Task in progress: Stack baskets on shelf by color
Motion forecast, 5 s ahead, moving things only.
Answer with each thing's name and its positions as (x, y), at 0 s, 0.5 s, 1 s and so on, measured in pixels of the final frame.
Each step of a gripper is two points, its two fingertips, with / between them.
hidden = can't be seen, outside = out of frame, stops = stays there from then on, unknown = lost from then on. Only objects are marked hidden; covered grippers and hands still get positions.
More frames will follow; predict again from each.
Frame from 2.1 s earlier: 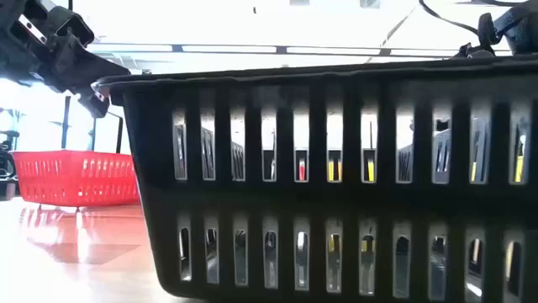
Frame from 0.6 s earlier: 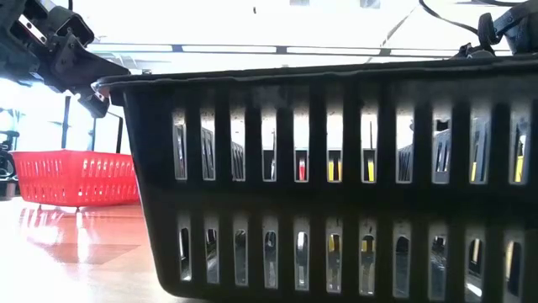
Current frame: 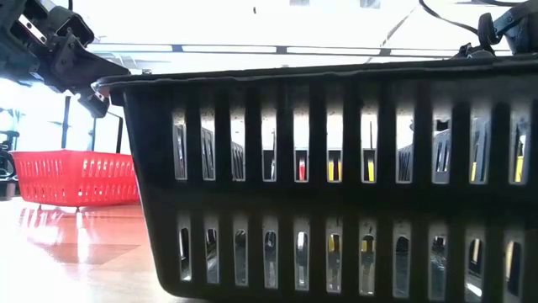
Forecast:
robot's right gripper: (411, 122)/(410, 127) (411, 122)/(410, 127) (411, 122)/(410, 127) (410, 122)/(410, 127) (403, 73)/(401, 81) (399, 18)/(396, 28) (366, 23)/(364, 33) outside (288, 10)/(284, 17) (256, 59)/(249, 67) (230, 95)/(226, 99)

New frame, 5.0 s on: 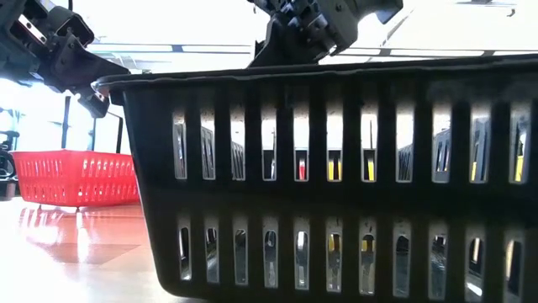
small black plastic basket: (262, 182) (262, 178) (262, 175) (262, 163) (262, 146) hidden hidden hidden hidden (244, 118) (249, 140)
robot's right gripper: (230, 95)/(226, 99) (241, 123)/(235, 127) (248, 164)/(242, 162) (248, 178)/(246, 177) (249, 164)/(249, 164) (242, 113)/(242, 113) (236, 102)/(236, 102) (244, 112)/(244, 112) (232, 87)/(232, 87) (240, 111)/(240, 111) (242, 141)/(242, 141)

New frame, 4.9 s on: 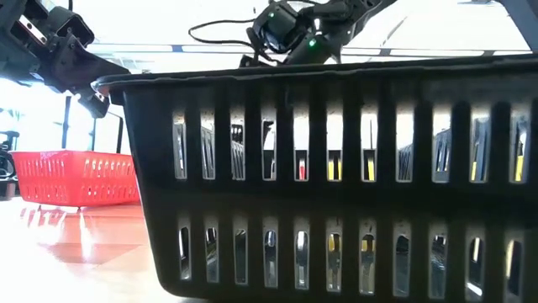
small black plastic basket: (247, 136) (254, 155) stops
robot's right gripper: (241, 137)/(241, 137) (243, 150)/(243, 150) (245, 151)/(245, 151) (247, 151)/(247, 151) (246, 150)/(246, 150) (246, 151)/(246, 149) (244, 149)/(245, 146) (243, 144)/(244, 140) (235, 124)/(236, 121) (245, 118)/(246, 114) (274, 120)/(274, 116)

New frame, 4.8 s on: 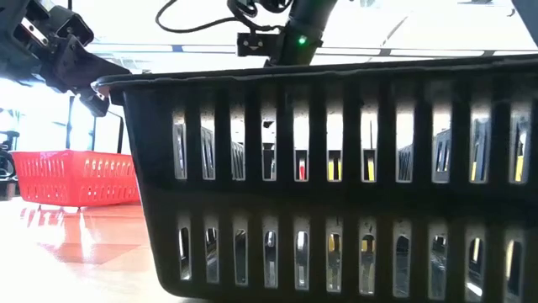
red plastic basket: (83, 178) (83, 178) (83, 178) (83, 178) (83, 178) (84, 178) (87, 178) (95, 174) (97, 157) (112, 118) (126, 79)
robot's left gripper: (130, 76)/(130, 76) (134, 78)/(128, 69) (127, 46)/(117, 35) (118, 39)/(108, 27) (70, 83)/(55, 74) (49, 126)/(29, 122) (52, 157)/(33, 158) (45, 171)/(42, 171) (50, 152)/(49, 152) (60, 116)/(60, 116) (104, 76)/(103, 76)
robot's right gripper: (265, 126)/(265, 122) (286, 93)/(287, 90) (307, 65)/(308, 63) (311, 66)/(312, 64) (310, 66)/(311, 64) (308, 65)/(309, 63) stops

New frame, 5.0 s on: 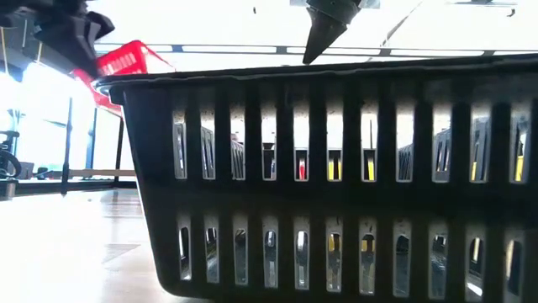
red plastic basket: (126, 79) (129, 93) (122, 123) (121, 140) (121, 150) stops
robot's left gripper: (104, 76)/(103, 76) (108, 88)/(107, 88) (96, 120)/(96, 120) (98, 132)/(98, 132) (99, 142)/(98, 142) (98, 144)/(96, 145) (100, 142)/(95, 145) (101, 137)/(97, 139) (103, 125)/(99, 127) (101, 119)/(97, 119) (100, 111)/(94, 110)
robot's right gripper: (305, 63)/(306, 61) (305, 63)/(306, 61) (305, 64)/(306, 61) (305, 63)/(306, 61) (305, 64)/(306, 61) (305, 64)/(306, 61) (305, 64)/(306, 61) (305, 64)/(306, 61) (307, 67)/(309, 67) (331, 59)/(332, 65) (382, 98)/(378, 103)

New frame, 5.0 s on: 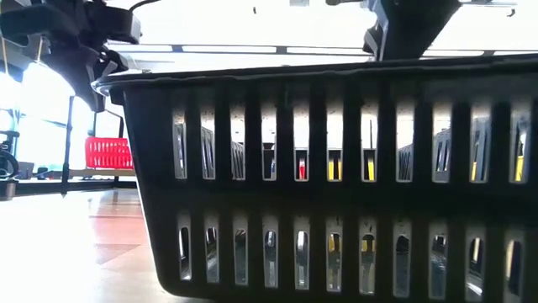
yellow plastic basket: (356, 200) (356, 200) (352, 191) (333, 167) (272, 110) (238, 64) (210, 28) (206, 28) (195, 47) hidden hidden
robot's right gripper: (382, 98)/(378, 103) (387, 152)/(381, 154) (384, 180)/(382, 179) (355, 152)/(355, 152) (274, 85)/(274, 85) (215, 31)/(215, 31) (213, 18)/(213, 18) outside (192, 44)/(192, 44) (187, 90)/(187, 90) (181, 120)/(181, 120)

